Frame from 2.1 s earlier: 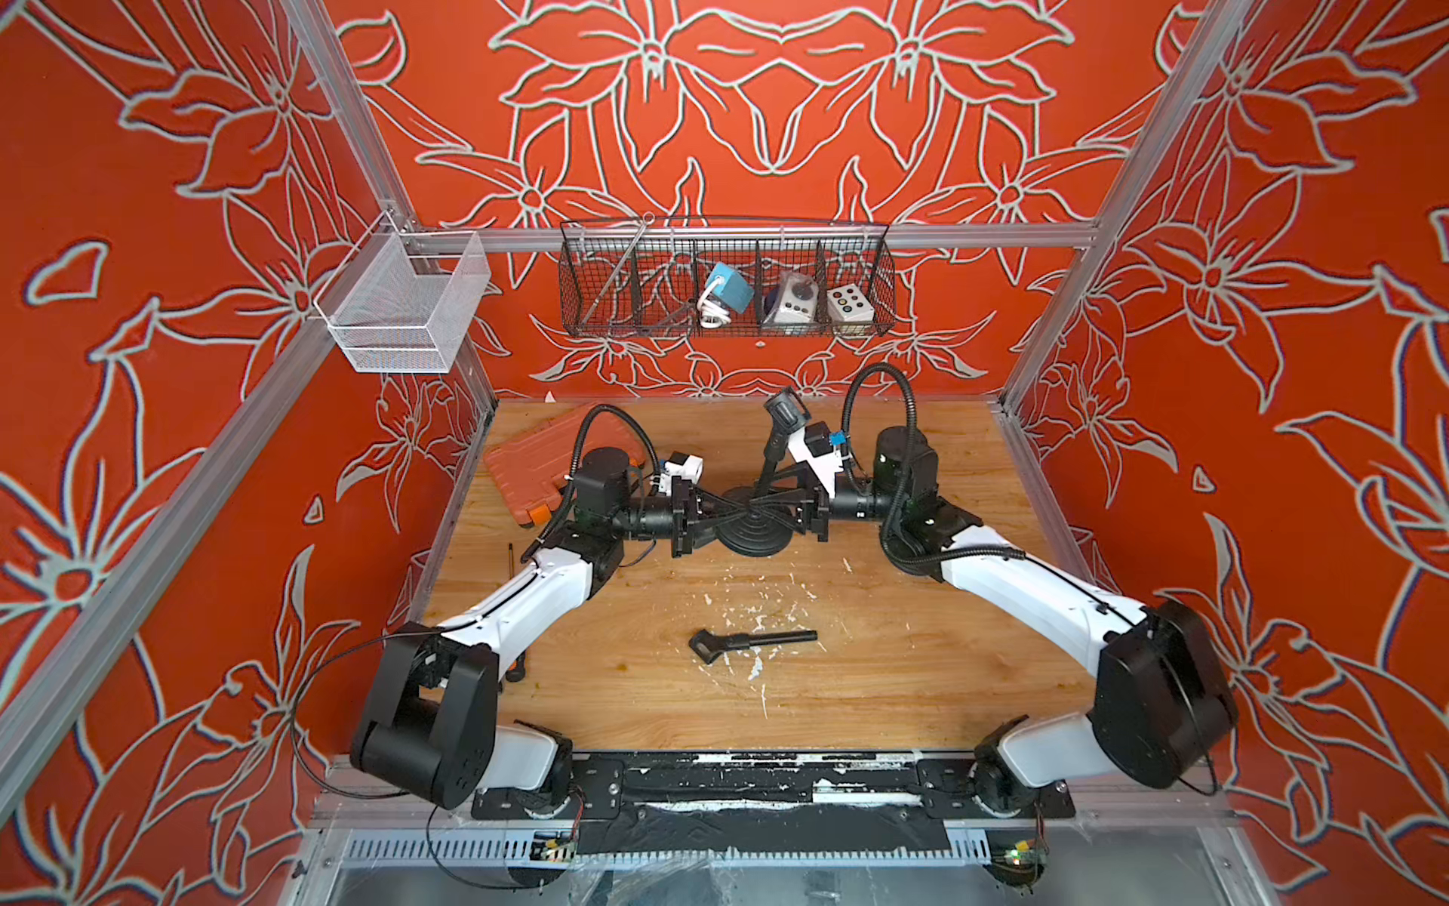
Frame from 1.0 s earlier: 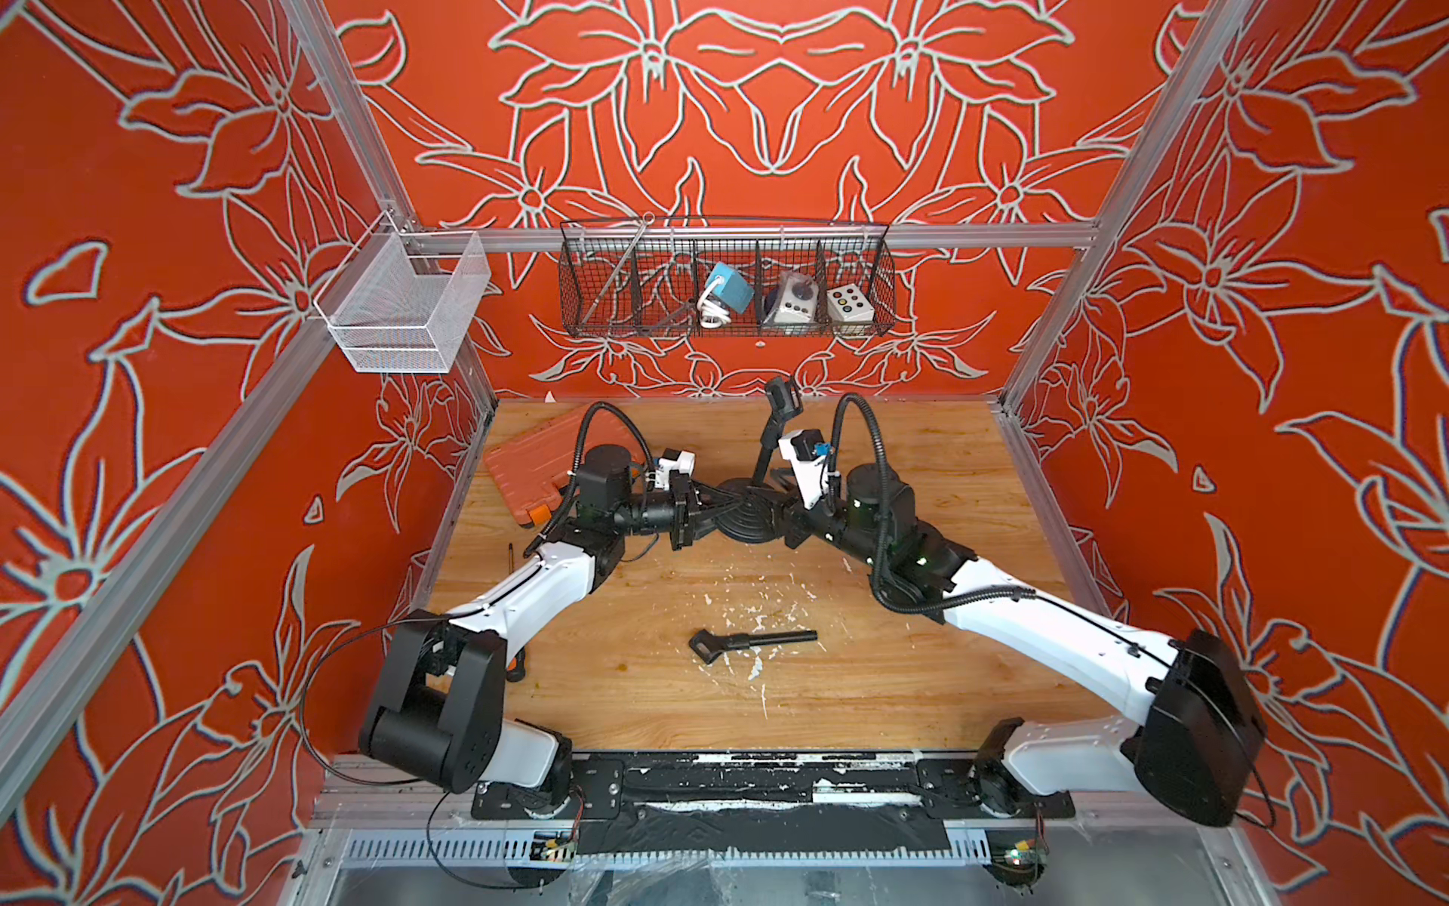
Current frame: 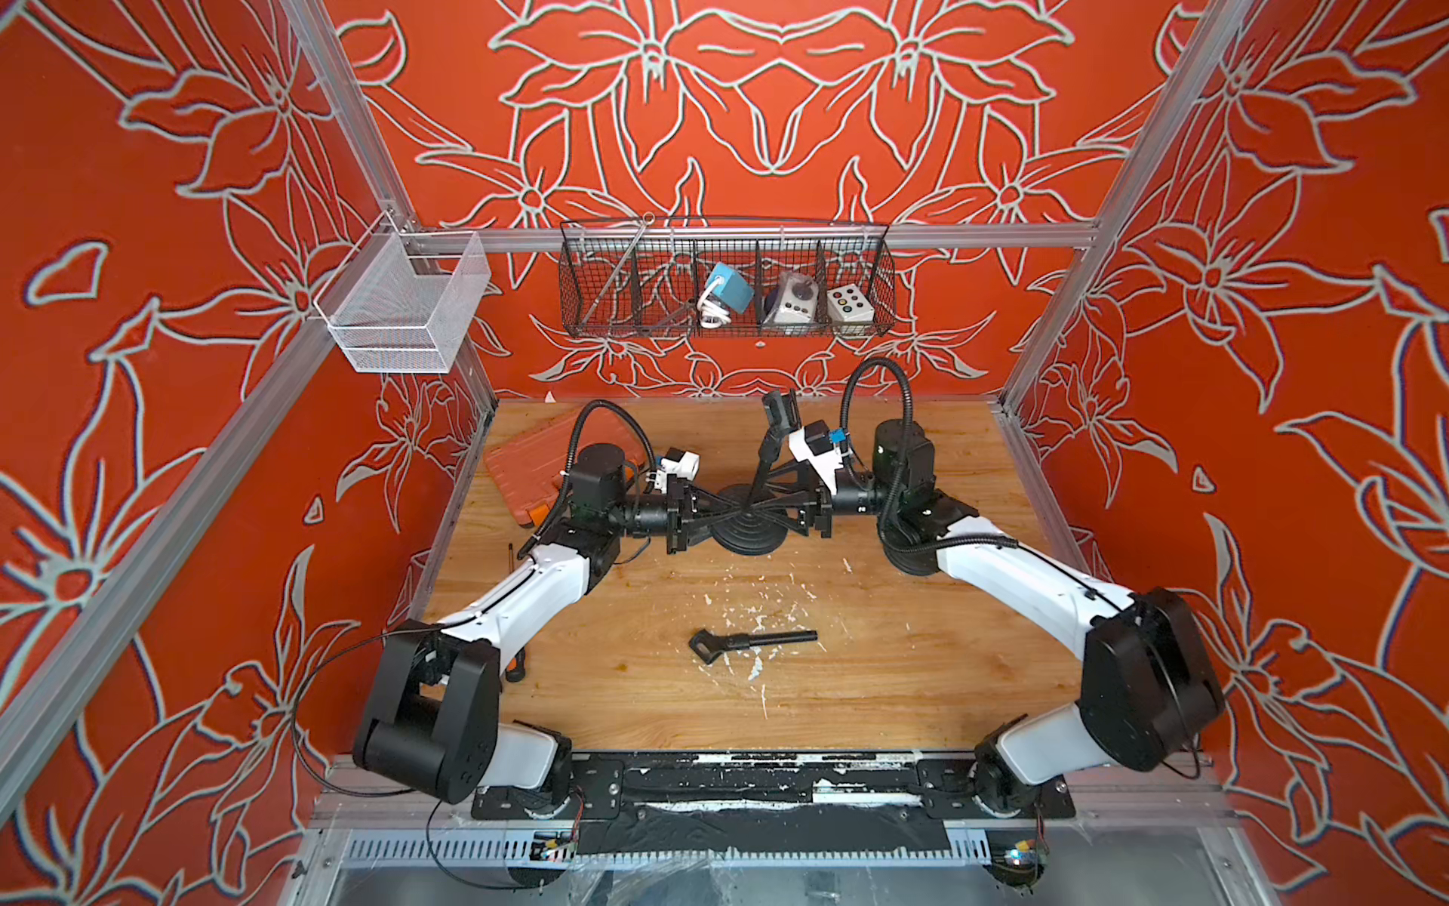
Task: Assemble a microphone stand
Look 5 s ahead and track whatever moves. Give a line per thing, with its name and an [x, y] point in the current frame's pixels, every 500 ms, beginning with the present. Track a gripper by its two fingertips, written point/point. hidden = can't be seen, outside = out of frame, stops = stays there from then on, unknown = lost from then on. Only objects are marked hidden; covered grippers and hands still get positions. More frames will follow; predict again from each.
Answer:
robot's right gripper: [753, 508]/[754, 483] [746, 492]/[747, 484] [743, 479]/[752, 474] [765, 506]/[782, 479] [751, 502]/[756, 477] [737, 495]/[739, 488] [738, 482]/[746, 478] [755, 489]/[773, 462] [746, 496]/[750, 472] [743, 478]/[745, 470] [741, 463]/[749, 459]

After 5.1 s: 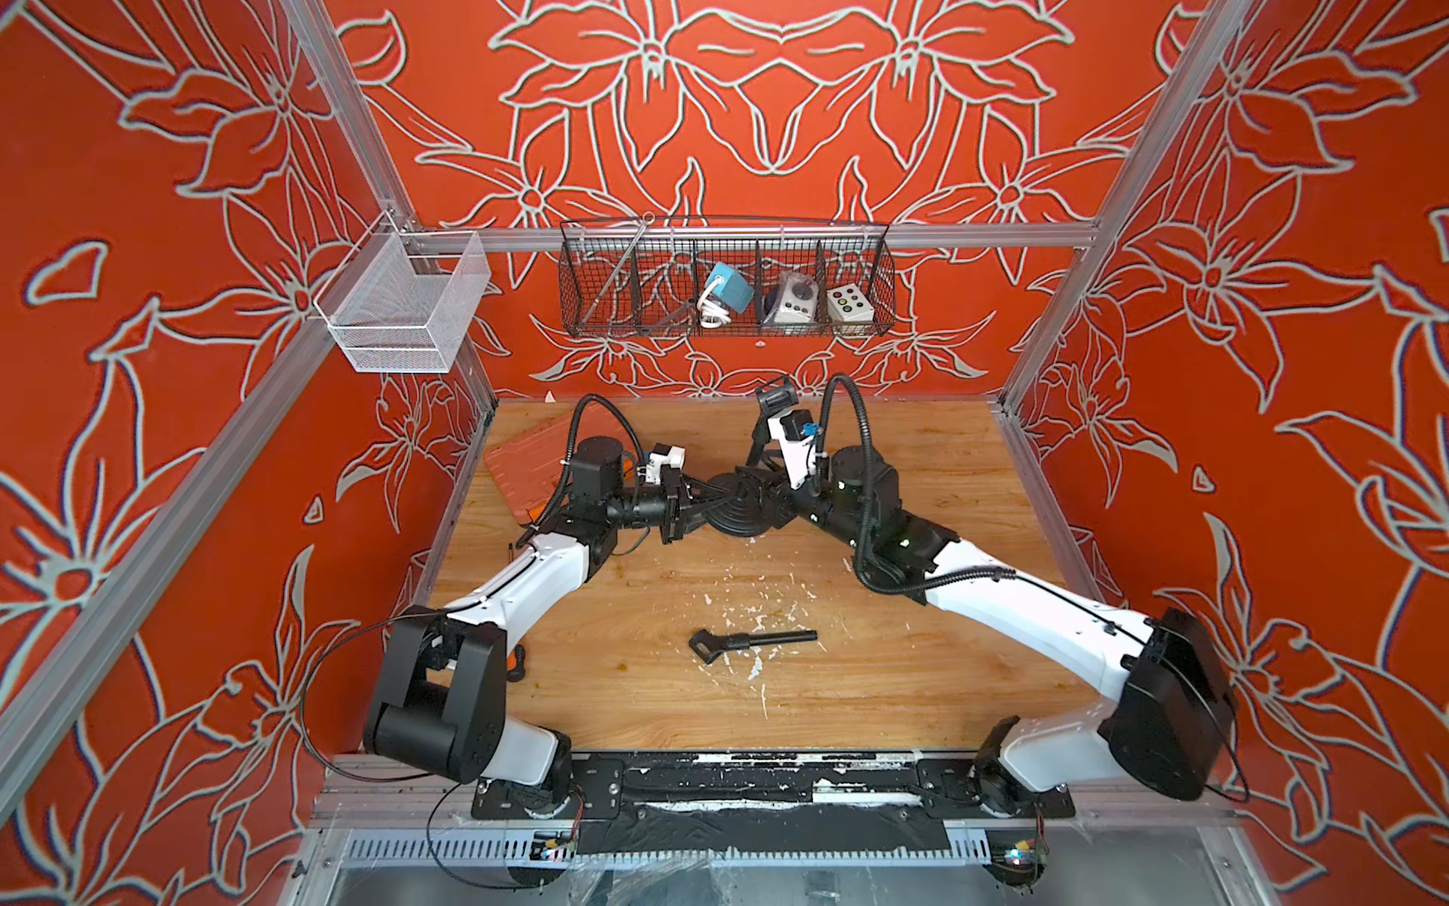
round black stand base: [738, 503] [739, 505] [740, 507] [740, 510] [731, 491] [721, 472] [701, 447] [697, 448] [707, 449] stops
black pole with microphone clip: [763, 433] [762, 434] [761, 436] [761, 437] [756, 423] [752, 409] [761, 408] [767, 424] [758, 399] [745, 399] [745, 396]
robot's left gripper: [730, 504]/[732, 497] [732, 505]/[733, 498] [733, 512]/[734, 505] [732, 509]/[733, 502] [730, 504]/[731, 497] [722, 492]/[723, 485] [689, 441]/[695, 438] [686, 446]/[693, 444] [708, 448]/[712, 442] stops
robot's right gripper: [739, 467]/[762, 453] [757, 495]/[769, 470] [746, 501]/[750, 480] [742, 487]/[745, 480] [741, 478]/[748, 474] [779, 486]/[809, 466] [816, 511]/[850, 497] [827, 516]/[862, 503] [829, 520]/[864, 509] [827, 527]/[860, 516] [841, 520]/[875, 512]

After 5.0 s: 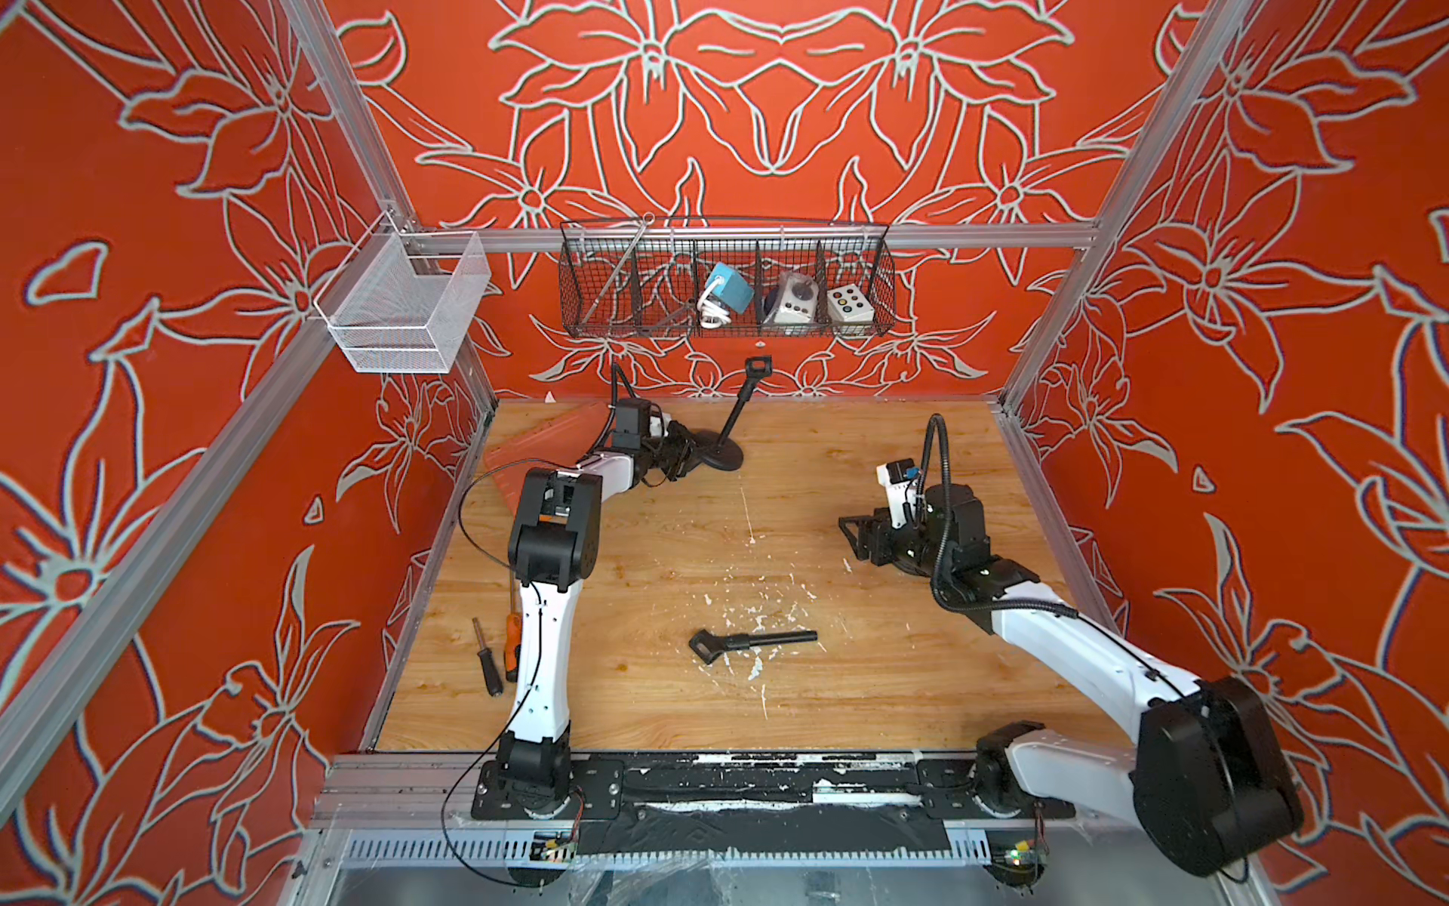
black pole with microphone clip: [745, 396] [731, 405] [720, 421] stops
black pole with microphone clip: [747, 643] [747, 643] [747, 643] [747, 643] [747, 643] [747, 643] [747, 643] [748, 642] [753, 635] [788, 583] [788, 535]
robot's left gripper: [712, 448]/[715, 442] [707, 466]/[714, 451] [695, 481]/[704, 465] [674, 518]/[688, 506] [661, 576]/[678, 571] [650, 599]/[668, 596] [655, 610]/[671, 608] [653, 608]/[670, 606] [654, 609]/[670, 605] [674, 595]/[693, 593] [741, 568]/[755, 575]
robot's right gripper: [841, 520]/[875, 512] [844, 519]/[877, 512] [850, 534]/[884, 525] [843, 545]/[872, 524] [800, 594]/[816, 562] [764, 637]/[765, 600] [752, 655]/[750, 620] [737, 657]/[736, 627] [734, 644]/[735, 632] [780, 576]/[786, 568] [782, 521]/[787, 514]

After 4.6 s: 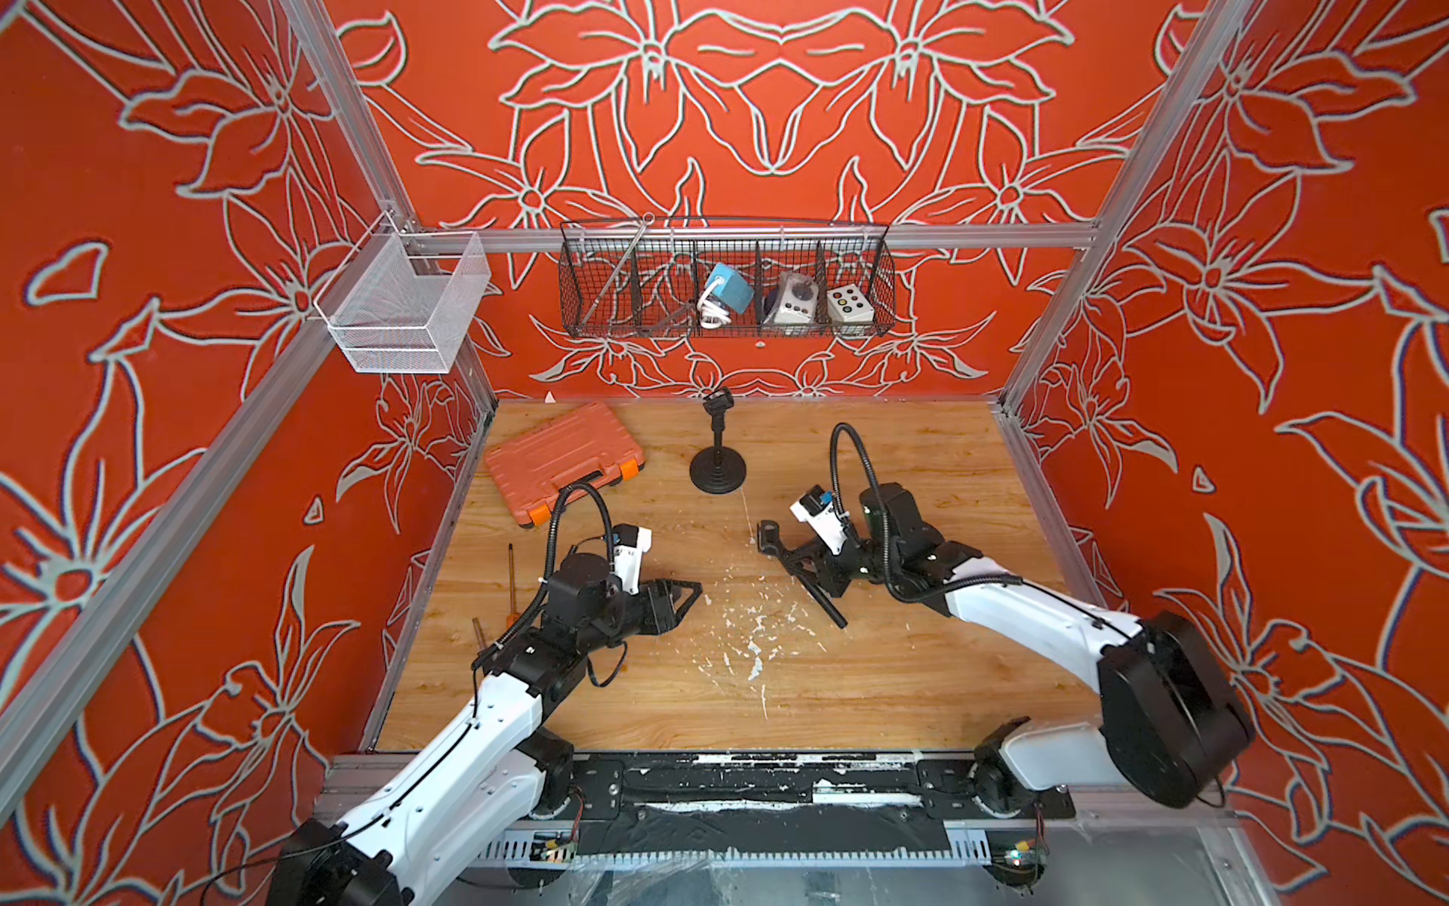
black pole with microphone clip: [797, 571] [786, 525] [778, 502] [775, 498] [769, 499] [734, 514] [727, 519] stops
round black stand base: [912, 546] [912, 546] [912, 546] [912, 546] [912, 546] [912, 546] [912, 546] [912, 546] [912, 546] [854, 556] [795, 566]
robot's left gripper: [682, 590]/[700, 589] [751, 561]/[764, 569] [768, 545]/[779, 552] [782, 534]/[790, 541] [783, 533]/[786, 534] [743, 536]/[747, 538] [732, 546]/[736, 549] stops
robot's right gripper: [785, 563]/[791, 556] [780, 515]/[784, 508] [778, 488]/[781, 481] [775, 484]/[777, 478] [787, 487]/[798, 474] [849, 512]/[892, 511] [876, 528]/[919, 534] [877, 531]/[917, 539] [876, 531]/[914, 539] [826, 535]/[860, 538] [760, 564]/[793, 560]

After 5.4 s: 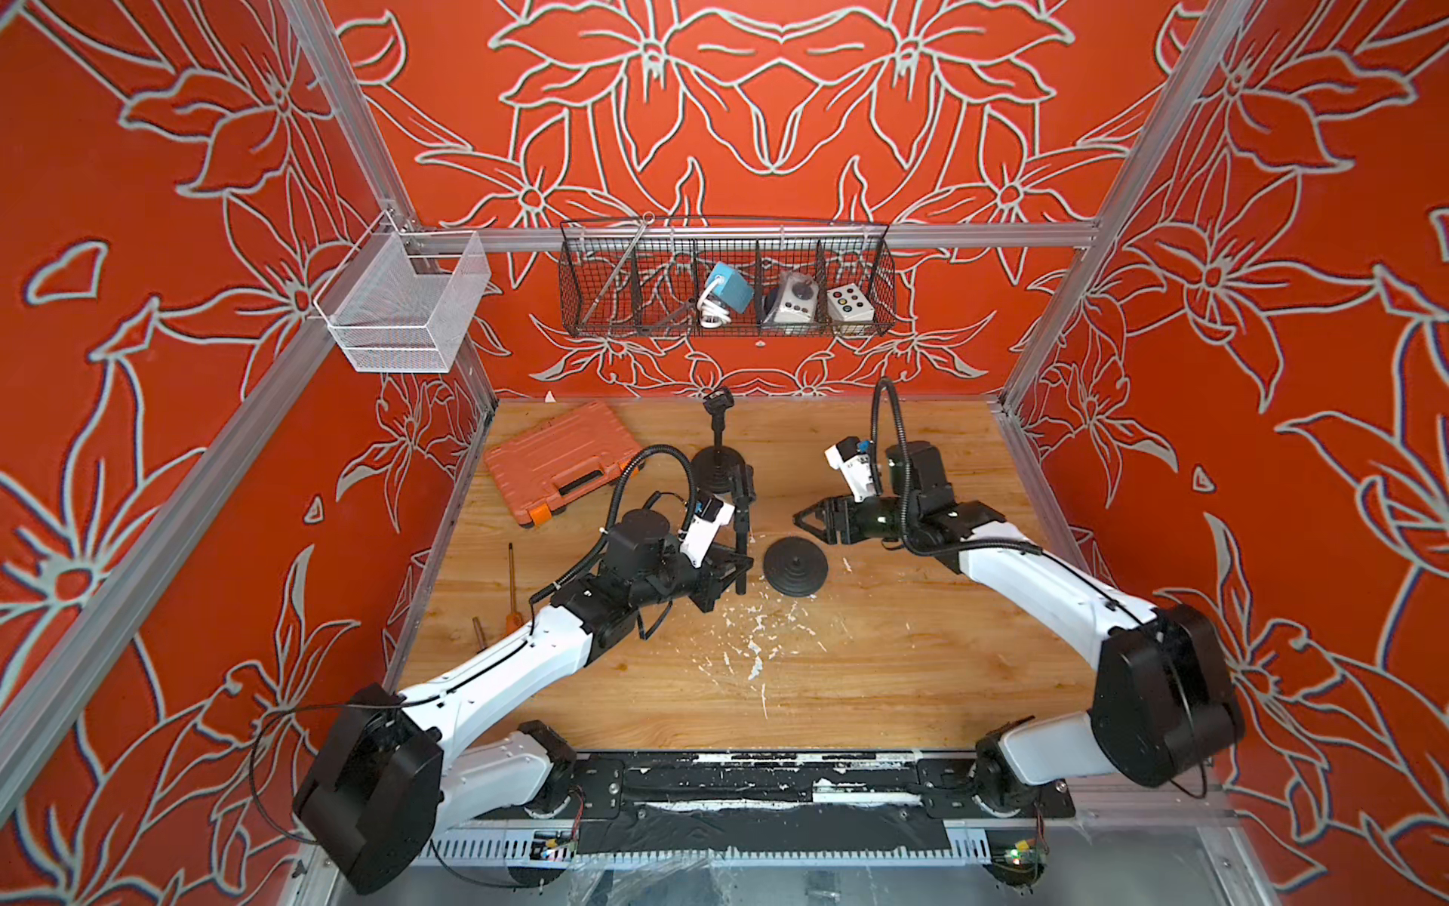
black pole with microphone clip: [743, 525] [770, 514] [776, 519] [780, 520] [786, 515] [793, 504] [795, 502] [797, 500] [798, 496] [801, 497] [805, 507]
robot's left gripper: [746, 559]/[750, 562] [774, 552]/[777, 556] [780, 559]/[782, 563] [785, 558]/[788, 562] [783, 555]/[789, 564] [777, 543]/[791, 560] [777, 539]/[789, 551] [780, 544]/[785, 548] [783, 542]/[787, 547] [788, 543]/[792, 547] [762, 550]/[781, 567]
robot's right gripper: [793, 520]/[814, 516] [802, 533]/[811, 518] [793, 526]/[797, 509] [780, 526]/[782, 514] [780, 519]/[781, 512] [798, 496]/[804, 493] stops

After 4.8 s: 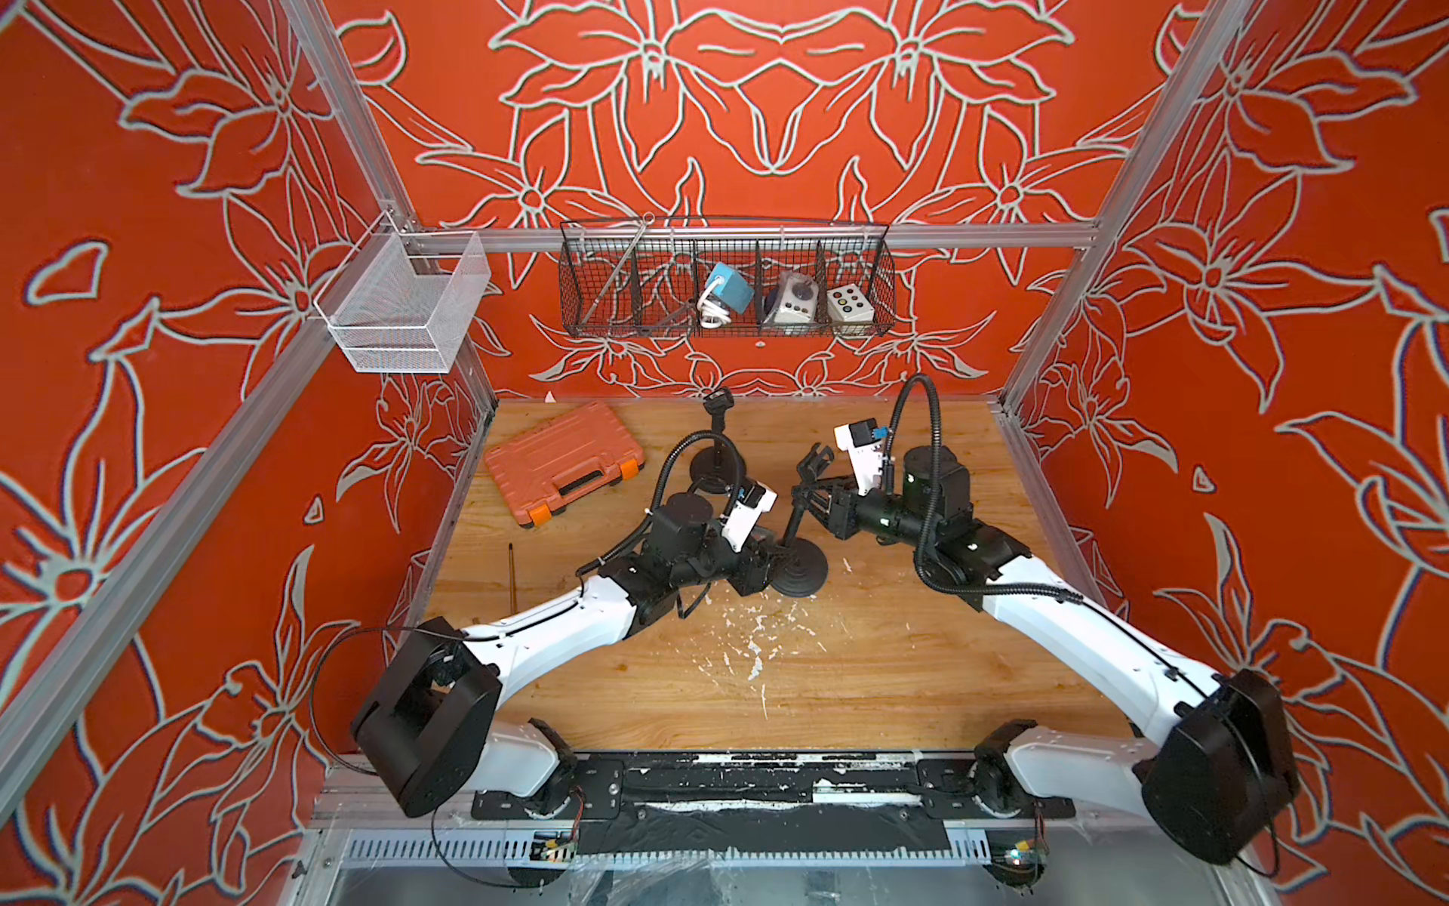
black pole with microphone clip: [801, 498] [811, 521] [826, 517] [852, 512] [864, 521] [868, 524] [864, 529] [843, 537] [815, 546] [799, 556] [796, 560]
round black stand base: [795, 566] [795, 566] [795, 566] [795, 566] [795, 566] [795, 566] [789, 585] [784, 602] stops
robot's left gripper: [778, 538]/[797, 556] [748, 568]/[766, 582] [753, 557]/[771, 571] [772, 541]/[794, 554] [775, 542]/[798, 554] [775, 546]/[798, 560] [770, 561]/[791, 575] [755, 586]/[780, 601] [734, 590]/[757, 607] [734, 580]/[757, 597] [742, 572]/[764, 590]
robot's right gripper: [794, 489]/[802, 486] [799, 514]/[808, 507] [801, 507]/[810, 499] [847, 499]/[859, 494] [860, 513]/[872, 509] [864, 511]/[876, 508] [862, 513]/[873, 509] [843, 522]/[852, 516] [806, 535]/[815, 527] [788, 549]/[795, 540] [787, 553]/[794, 544]

